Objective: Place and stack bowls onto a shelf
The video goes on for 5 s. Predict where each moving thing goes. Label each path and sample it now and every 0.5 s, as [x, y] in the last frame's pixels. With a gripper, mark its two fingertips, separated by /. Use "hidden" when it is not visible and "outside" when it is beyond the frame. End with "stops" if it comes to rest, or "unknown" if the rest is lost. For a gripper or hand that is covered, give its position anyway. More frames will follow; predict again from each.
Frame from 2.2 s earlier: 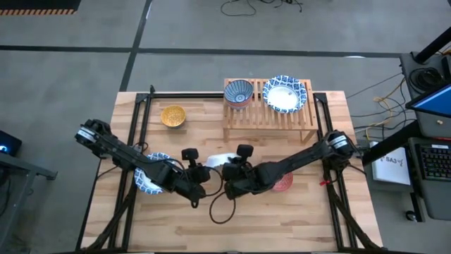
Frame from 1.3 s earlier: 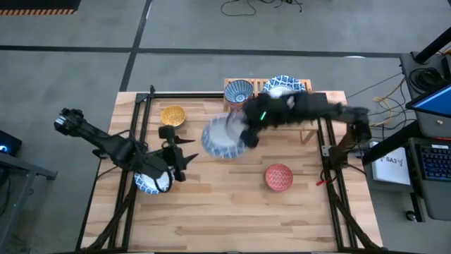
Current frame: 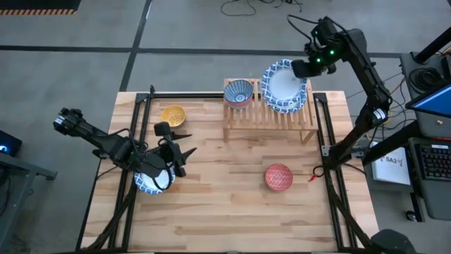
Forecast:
blue and white patterned bowl: [284, 83] [285, 93] stops
yellow bowl: [173, 116] [173, 116] [173, 116] hidden hidden hidden hidden hidden [195, 88] [221, 82] [233, 84]
robot's left gripper: [192, 135]/[196, 146] [192, 135]/[196, 146] [190, 131]/[194, 140] [186, 116]/[190, 122] [177, 123]/[181, 127] [178, 120]/[182, 125] [179, 126]/[180, 127] [180, 120]/[180, 120] [201, 93]/[201, 93] [226, 95]/[226, 95] [233, 95]/[233, 97]
robot's right gripper: [299, 77]/[300, 77] [299, 76]/[306, 75] [295, 77]/[301, 74] [284, 113]/[286, 106] [280, 124]/[281, 117] [278, 125]/[279, 118] [274, 132]/[275, 124] [273, 141]/[272, 133] stops

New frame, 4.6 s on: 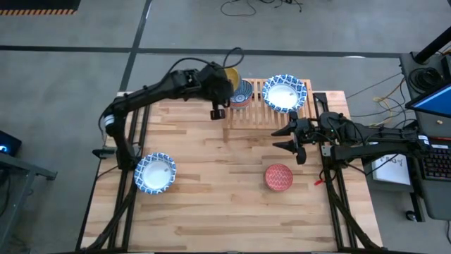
yellow bowl: [226, 80] [235, 85] stops
robot's left gripper: [228, 96]/[228, 96] [234, 95]/[234, 98] [234, 94]/[234, 101] [227, 98]/[228, 106] [216, 115]/[216, 121] [202, 116]/[203, 122] [200, 118]/[201, 123] [201, 119]/[202, 124] [204, 122]/[205, 127] [188, 146]/[189, 150] [172, 173]/[174, 177]
robot's right gripper: [273, 143]/[272, 135] [273, 143]/[272, 135] [273, 143]/[272, 135] [270, 136]/[270, 128] [250, 120]/[250, 119] [235, 90]/[235, 90] [234, 94]/[234, 94] [235, 96]/[235, 96] [243, 97]/[243, 97] [247, 136]/[247, 136] [248, 147]/[248, 147]

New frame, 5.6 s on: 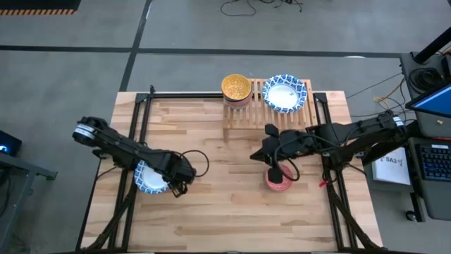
blue and white patterned bowl: [155, 173] [149, 172] [147, 172] [154, 172] [192, 157] [243, 125] [269, 99] [281, 88] [284, 89] [284, 92] [284, 92]
robot's left gripper: [173, 178]/[175, 182] [166, 176]/[168, 180] [164, 173]/[169, 181] [169, 178]/[169, 179] [193, 185]/[193, 185] [237, 137]/[237, 137] [267, 114]/[267, 114] [278, 105]/[278, 105] [277, 100]/[276, 102] [274, 96]/[273, 102] [263, 112]/[262, 117]
robot's right gripper: [250, 157]/[250, 157] [253, 166]/[253, 166] [253, 166]/[253, 166] [254, 175]/[254, 175] [270, 188]/[270, 188] [291, 203]/[291, 203] [290, 211]/[290, 211] [290, 211]/[290, 211] [289, 212]/[289, 212] [287, 206]/[287, 206] [283, 198]/[283, 198]

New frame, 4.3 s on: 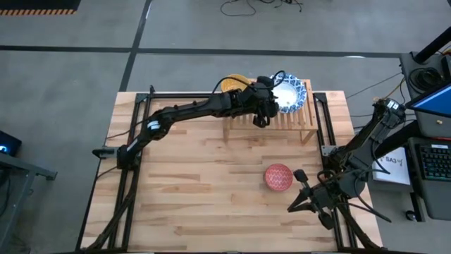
red patterned bowl: [278, 177] [278, 177] [278, 177] [278, 177] [278, 177] [278, 177] hidden [278, 177] [276, 177] [256, 162] [237, 128]
robot's left gripper: [277, 97]/[276, 103] [270, 102]/[269, 109] [253, 128]/[253, 130] [228, 132]/[228, 132] [205, 135]/[205, 136] stops
robot's right gripper: [289, 212]/[289, 212] [286, 204]/[286, 204] [280, 194]/[280, 194] [269, 181]/[269, 181] [264, 172]/[264, 172] [273, 177]/[273, 177] [267, 188]/[272, 183] [265, 189]/[270, 183] [267, 186]/[268, 186] [249, 183]/[249, 183] [230, 131]/[230, 131]

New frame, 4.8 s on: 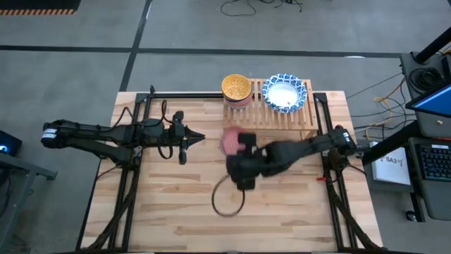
red patterned bowl: [235, 142] [238, 108] [241, 73] [241, 76] [238, 84] stops
robot's left gripper: [205, 136]/[205, 137] [205, 136]/[205, 137] [205, 136]/[205, 137] [205, 136]/[205, 137] [205, 136]/[205, 137] [204, 137]/[204, 138] [191, 140]/[191, 140] [180, 133]/[180, 134] [170, 129]/[170, 129] [173, 130]/[173, 131] [175, 131]/[175, 132]
robot's right gripper: [235, 159]/[235, 158] [237, 104]/[237, 104] [241, 91]/[241, 91] [241, 94]/[241, 93] [242, 98]/[242, 94] [248, 97]/[248, 91] [255, 119]/[254, 113] [270, 132]/[270, 126] [293, 139]/[293, 134] [290, 143]/[290, 139] [287, 147]/[286, 145]

